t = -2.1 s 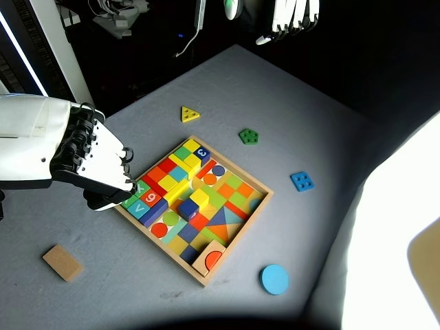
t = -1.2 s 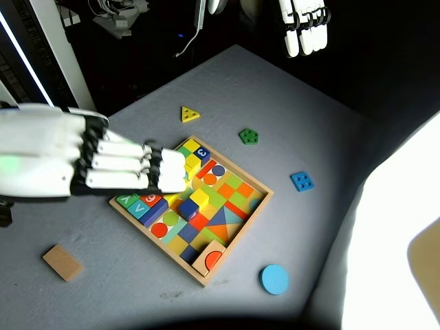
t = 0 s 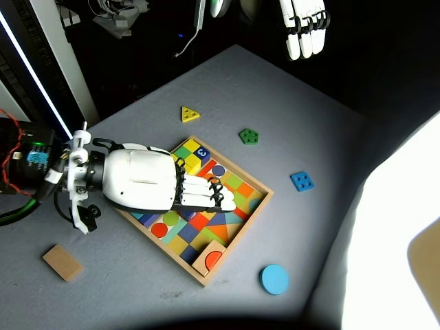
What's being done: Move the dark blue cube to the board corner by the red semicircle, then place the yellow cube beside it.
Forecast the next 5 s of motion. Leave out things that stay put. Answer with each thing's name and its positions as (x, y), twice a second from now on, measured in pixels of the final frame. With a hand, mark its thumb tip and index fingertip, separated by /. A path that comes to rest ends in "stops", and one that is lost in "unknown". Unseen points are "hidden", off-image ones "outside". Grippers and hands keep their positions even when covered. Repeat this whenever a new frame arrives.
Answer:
dark blue cube: (188, 210) (188, 210) (188, 211) (188, 219) hidden hidden hidden hidden hidden (190, 254) (190, 254)
left robot hand: (183, 203)/(206, 194) (183, 206)/(200, 201) (182, 208)/(198, 206) (181, 215)/(197, 213) (178, 227)/(195, 224) (180, 245)/(197, 241) (183, 249)/(199, 245) (182, 254)/(203, 251) (187, 223)/(214, 221) (191, 181)/(216, 177) (191, 178)/(215, 175)

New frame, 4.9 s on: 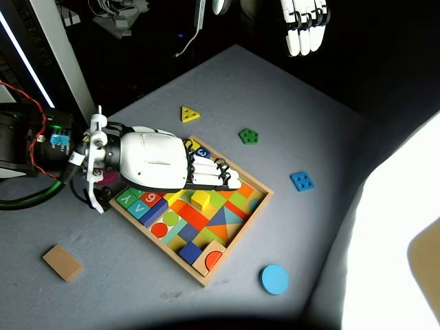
yellow cube: (201, 200) (201, 200) hidden hidden hidden hidden hidden (201, 239) (201, 239) hidden hidden
left robot hand: (191, 175)/(215, 172) (192, 191)/(215, 186) (193, 197)/(211, 193) (193, 200)/(209, 196) (192, 207)/(207, 203) (189, 223)/(205, 219) (191, 241)/(207, 237) (192, 244)/(210, 242) (192, 243)/(211, 241) (188, 236)/(210, 235) (185, 230)/(208, 228)

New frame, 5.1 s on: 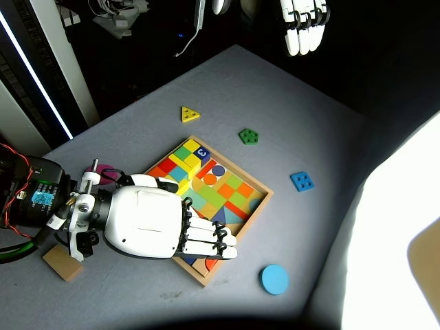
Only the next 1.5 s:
left robot hand: (184, 229)/(208, 227) (179, 234)/(199, 223) (174, 239)/(191, 219) (169, 244)/(182, 214)

